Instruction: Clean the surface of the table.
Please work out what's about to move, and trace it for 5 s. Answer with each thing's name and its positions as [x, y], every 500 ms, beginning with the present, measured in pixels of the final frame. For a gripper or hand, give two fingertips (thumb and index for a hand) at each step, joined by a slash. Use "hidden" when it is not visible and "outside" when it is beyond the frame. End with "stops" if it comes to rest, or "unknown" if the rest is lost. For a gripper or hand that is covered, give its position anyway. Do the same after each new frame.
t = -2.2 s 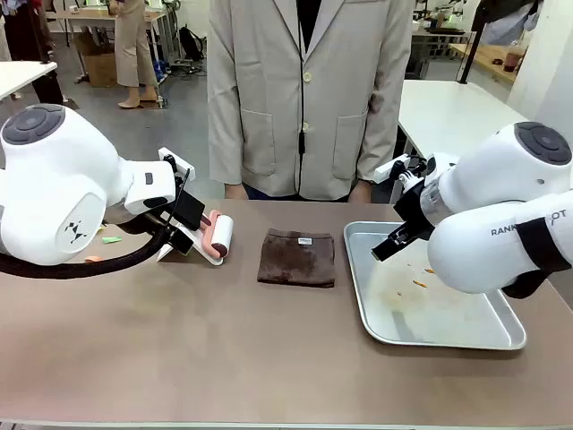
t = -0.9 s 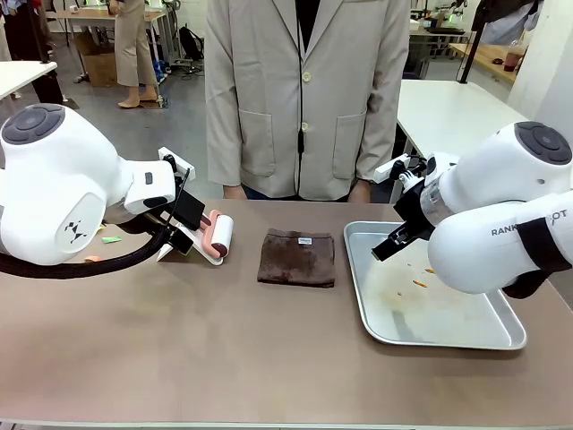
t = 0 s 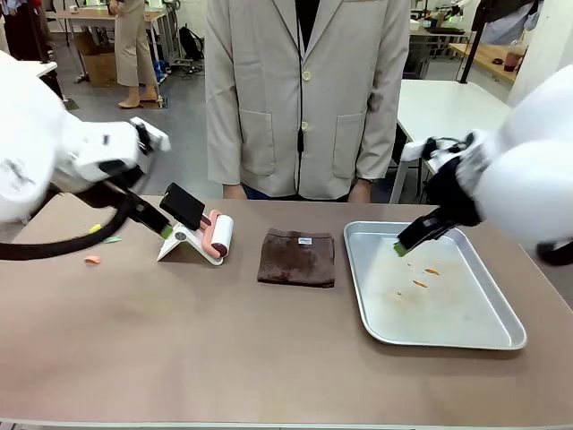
robot's left gripper: [168, 235]/[139, 216] [45, 212]/[27, 208] outside outside outside outside [67, 175]/[46, 179] [132, 157]/[105, 171] [173, 175]/[144, 188] [174, 176]/[145, 189] [181, 192]/[153, 206]
robot's right gripper: [431, 236]/[398, 249] [540, 226]/[518, 207] outside outside outside outside [472, 185]/[443, 163] [380, 204]/[343, 193] [348, 234]/[309, 220] [347, 235]/[308, 220] [345, 249]/[307, 236]

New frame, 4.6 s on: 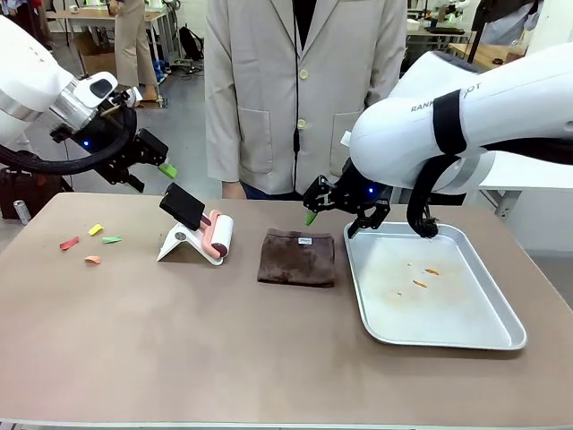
robot's left gripper: [175, 177]/[146, 190] [183, 193]/[156, 206] [204, 191]/[177, 205] [205, 189]/[178, 205] [207, 192]/[179, 209] [205, 193]/[177, 212] [199, 198]/[168, 216] [202, 199]/[171, 217] [200, 200]/[170, 218] [184, 200]/[154, 220] [183, 201]/[153, 220]
robot's right gripper: [347, 235]/[308, 221] [343, 251]/[305, 238] [331, 254]/[295, 243] [326, 254]/[290, 243] [323, 254]/[288, 242] [324, 253]/[289, 241] [322, 253]/[286, 242] [332, 254]/[296, 245] [337, 255]/[299, 250] [337, 259]/[301, 255] [338, 259]/[301, 255]

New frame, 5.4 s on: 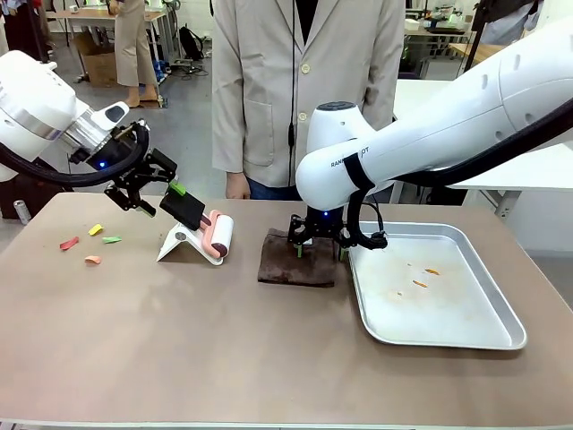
pink lint roller with black handle: [201, 221] [201, 221] [201, 221] [201, 221] [200, 217] [198, 211] [180, 196] [141, 176] [80, 173] [32, 170] [0, 175]
brown cloth: [297, 259] [298, 259] [299, 259] [306, 259] [304, 259] [301, 258] [295, 244] [299, 225] [375, 222] [480, 194] [518, 213]
robot's left gripper: [185, 195]/[158, 214] [185, 195]/[159, 216] [183, 200]/[164, 215] [181, 201]/[175, 207] [181, 199]/[175, 203] [178, 193]/[173, 198] [156, 173]/[153, 181] [104, 163]/[106, 174] [30, 166]/[35, 178] outside outside
robot's right gripper: [338, 259]/[301, 255] [338, 259]/[301, 255] [320, 260]/[311, 258] [320, 257]/[310, 256] [317, 257]/[312, 256] [313, 252]/[308, 251] [303, 232]/[299, 228] [301, 211]/[300, 206] [391, 203]/[392, 197] [499, 180]/[501, 174] [534, 199]/[535, 193]

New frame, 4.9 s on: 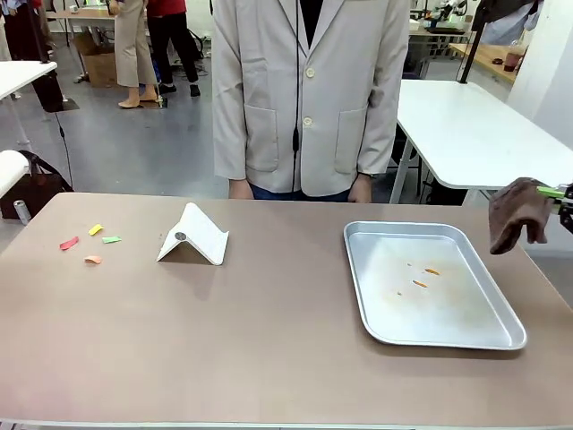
brown cloth: [518, 212] [518, 214] [518, 214] [518, 214] [518, 214] [518, 214] [499, 221] [489, 237] [489, 255] [476, 268] [454, 274]
hand on the right: [349, 200]/[355, 209] [347, 202]/[354, 211] [345, 201]/[352, 210] [347, 195]/[360, 207] [364, 182]/[394, 207] [364, 184]/[394, 212] [364, 185]/[394, 213] [363, 185]/[393, 214] [363, 185]/[393, 214] [362, 185]/[393, 214] [356, 190]/[379, 212]
robot's right gripper: [532, 198]/[534, 192] [533, 201]/[534, 195] [532, 201]/[534, 195] [532, 201]/[534, 195] [532, 201]/[534, 195] [532, 201]/[534, 195] [514, 206]/[514, 201] [490, 219]/[487, 215] [496, 239]/[491, 237] [479, 253]/[474, 251] [445, 269]/[441, 267]

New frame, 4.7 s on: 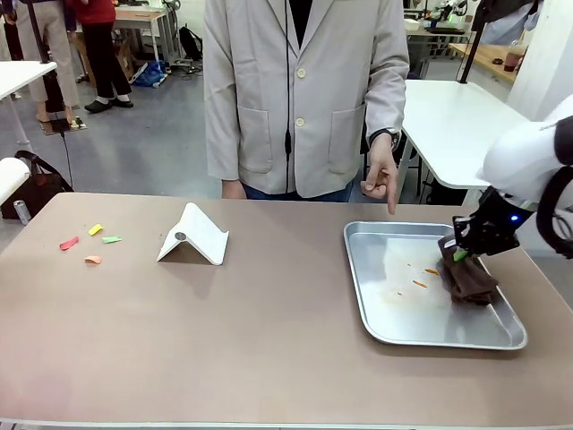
brown cloth: [467, 272] [445, 276] [421, 279] [397, 282] [392, 283] [410, 281] [438, 279] [451, 254] [477, 221] [540, 200] [553, 198]
hand on the left: [245, 202]/[238, 212] [238, 206]/[231, 216] [232, 210]/[224, 220] [226, 215]/[219, 224] [225, 214]/[217, 223] [226, 209]/[219, 218] [228, 206]/[221, 215] [237, 204]/[230, 214] [248, 203]/[241, 213] [255, 203]/[248, 213] [252, 205]/[245, 215]
hand on the right: [362, 185]/[392, 214] [352, 193]/[370, 210] [344, 200]/[352, 208] [343, 203]/[351, 212] [342, 203]/[349, 212] [340, 200]/[347, 209] [338, 200]/[345, 209] [342, 201]/[349, 210] [351, 204]/[357, 213] [361, 206]/[367, 215] [356, 207]/[363, 216]
robot's right gripper: [463, 259]/[459, 258] [432, 270]/[428, 269] [404, 271]/[399, 269] [372, 275]/[368, 273] [373, 275]/[369, 274] [399, 270]/[395, 269] [439, 271]/[434, 269] [445, 245]/[442, 242] [480, 201]/[480, 196] [561, 179]/[565, 174] [567, 188]/[571, 183]

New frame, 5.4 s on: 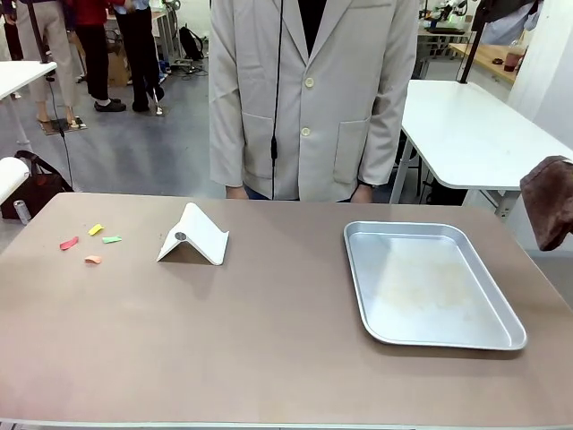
pink lint roller with black handle: [0, 180] [0, 180] [0, 180] [1, 188] [4, 209] [11, 223] [18, 226] [23, 228] [30, 229] [48, 225] [59, 223]
robot's left gripper: outside outside outside outside outside outside outside outside outside [13, 212]/[7, 218] [38, 212]/[32, 219]

